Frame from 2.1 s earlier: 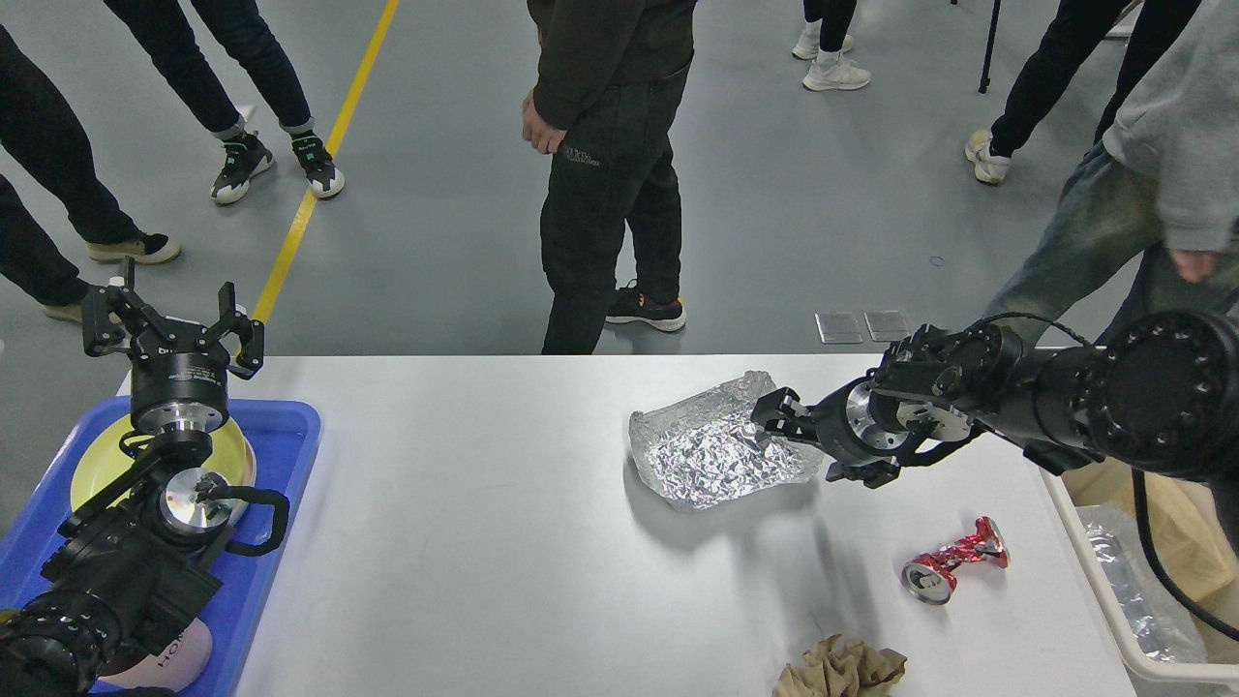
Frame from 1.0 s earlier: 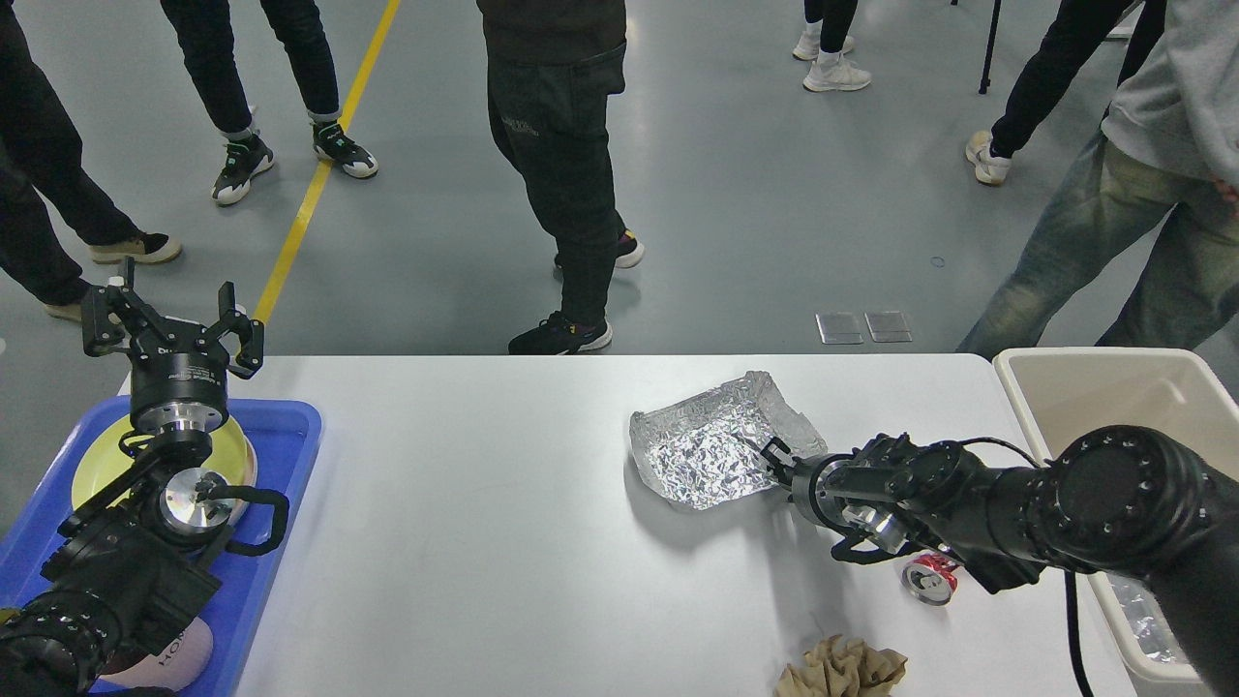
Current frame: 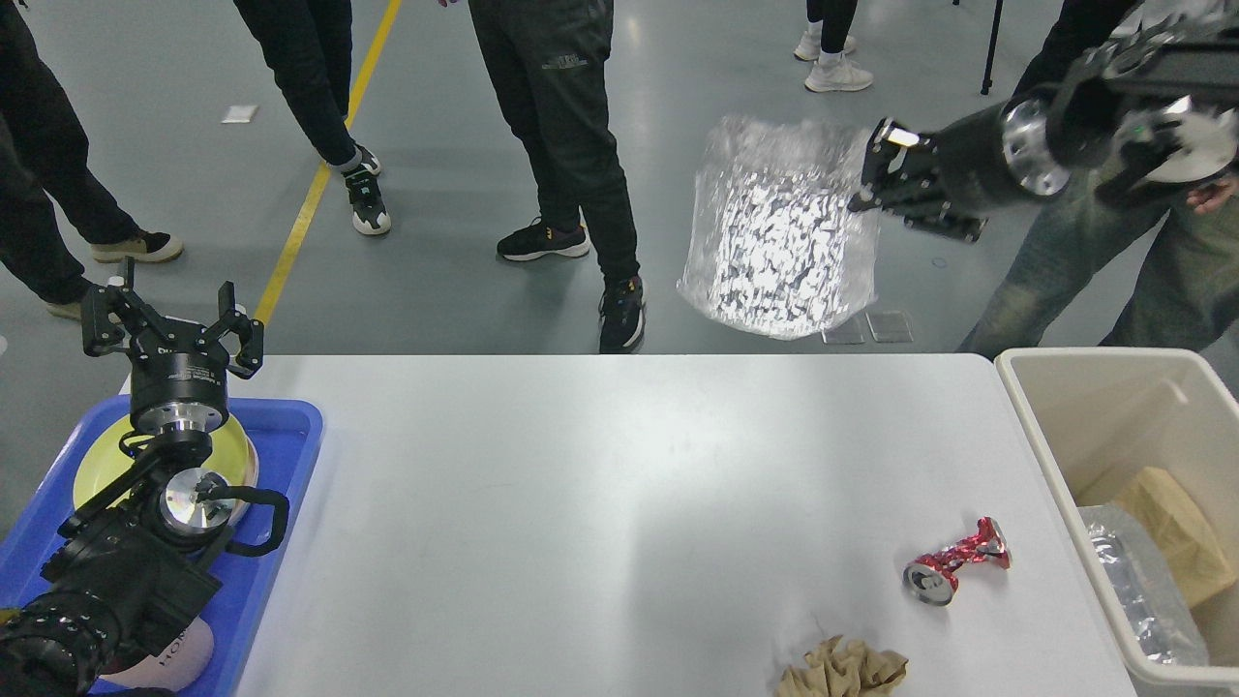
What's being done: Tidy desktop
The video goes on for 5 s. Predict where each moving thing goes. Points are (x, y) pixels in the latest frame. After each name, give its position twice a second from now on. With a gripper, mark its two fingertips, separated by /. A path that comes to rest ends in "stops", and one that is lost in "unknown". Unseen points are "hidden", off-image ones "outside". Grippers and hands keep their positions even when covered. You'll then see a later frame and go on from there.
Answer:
crumpled foil tray: (782, 227) (1022, 228) (1171, 493) (1177, 575) stops
crushed red can: (956, 562) (956, 562) (956, 562) (956, 562) (956, 562) (956, 562) (956, 562) (956, 562) (955, 563) (951, 566) (969, 452)
robot's right gripper: (861, 193)/(861, 193) (1166, 247)/(1166, 247) outside (1227, 420)/outside (968, 272)/(1045, 323) (917, 364)/(1015, 409) (925, 510)/(997, 561) (909, 530)/(972, 586) (888, 533)/(945, 592) (915, 590)/(915, 590) (944, 475)/(944, 475)

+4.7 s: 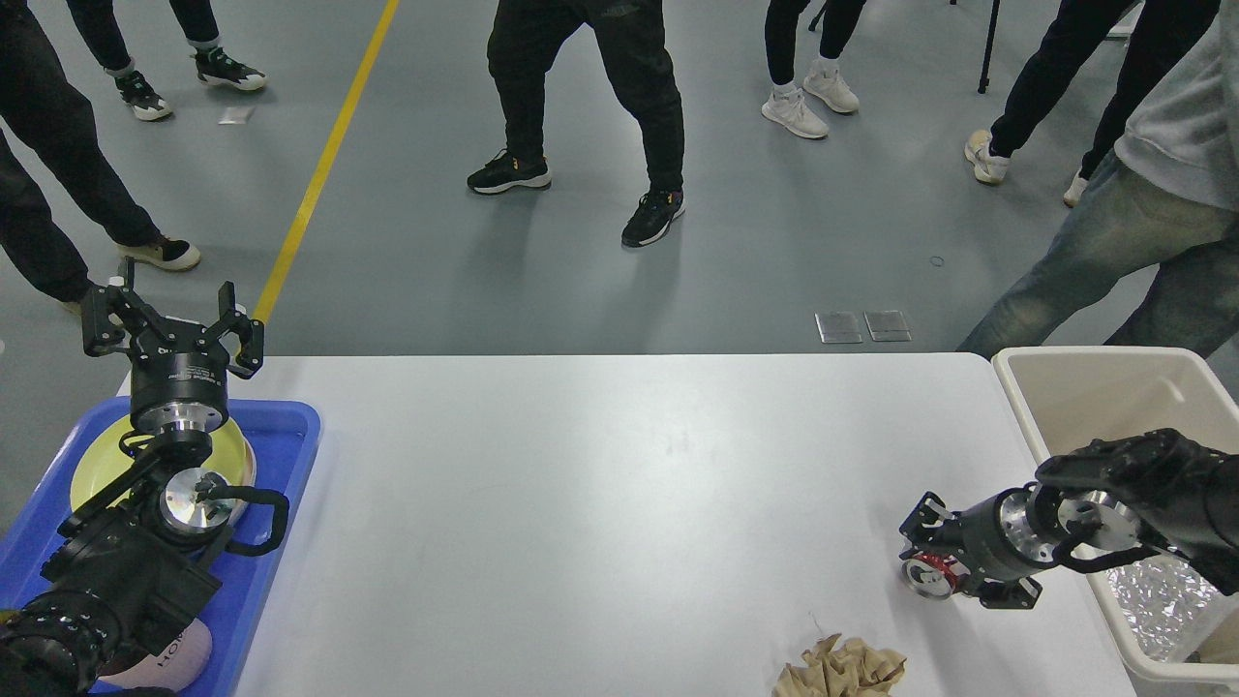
crushed red can: (953, 563) (983, 358) (1123, 178) (1206, 444) (1117, 563) (1119, 566) (1119, 567) (1119, 567) (1119, 567) (1119, 567) hidden
robot's right gripper: (921, 571)/(921, 571) (949, 306)/(949, 306) (1093, 146)/(1093, 146) (1215, 383)/outside (1165, 418)/outside (991, 323)/(1076, 382) (935, 391)/(1024, 450) (866, 590)/(942, 653) (830, 631)/outside (834, 646)/outside (844, 647)/outside

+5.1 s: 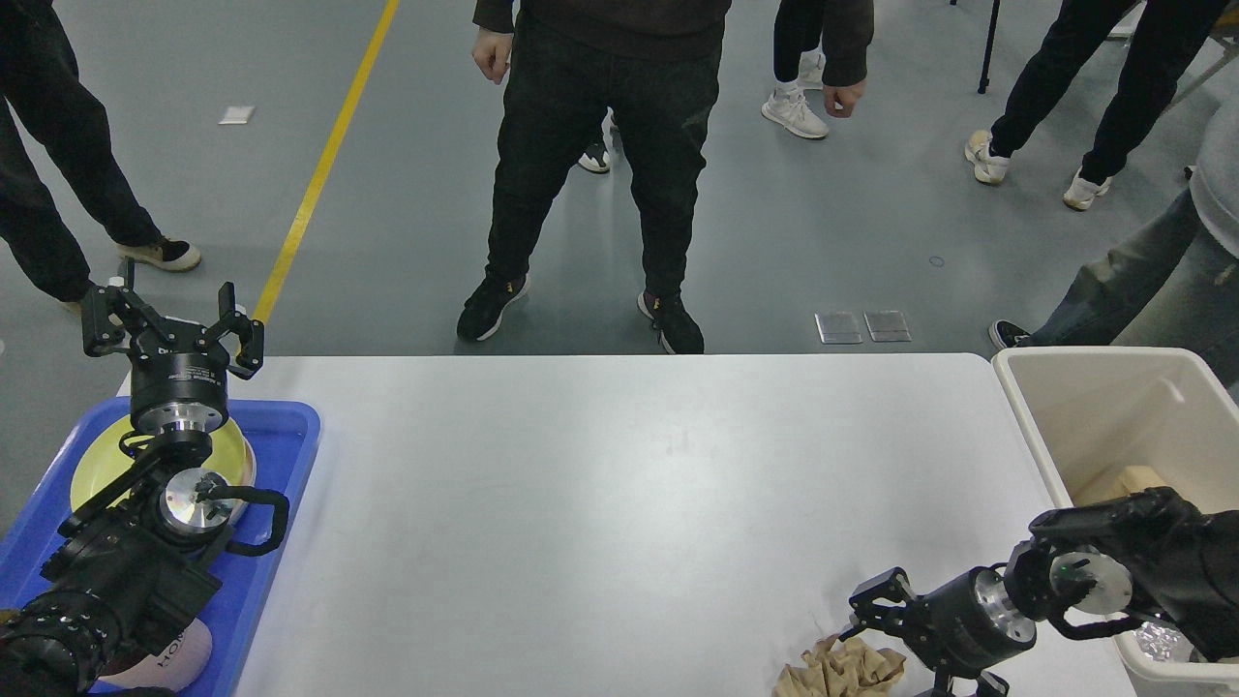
robot's right gripper: (845, 654)/outside (839, 642)/(887, 691) (865, 681)/(867, 684) outside (880, 628)/(924, 668) (871, 531)/(934, 594) (982, 290)/(1055, 350) (931, 432)/(1025, 466) (837, 609)/(927, 617) (815, 690)/(903, 695) outside

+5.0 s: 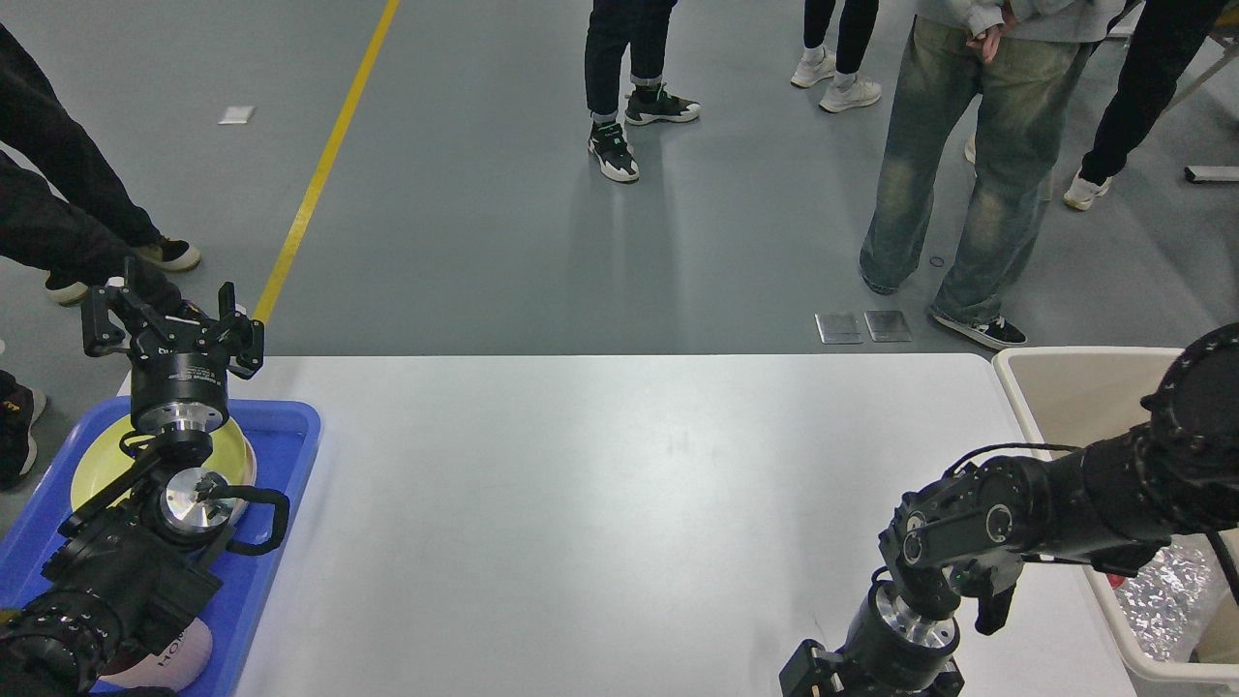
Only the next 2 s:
crumpled brown paper: hidden (861, 693) (852, 403) (1020, 213) (1206, 367)
robot's right gripper: outside outside (824, 377)/(824, 377) (992, 162)/(992, 162) (1212, 324)/outside

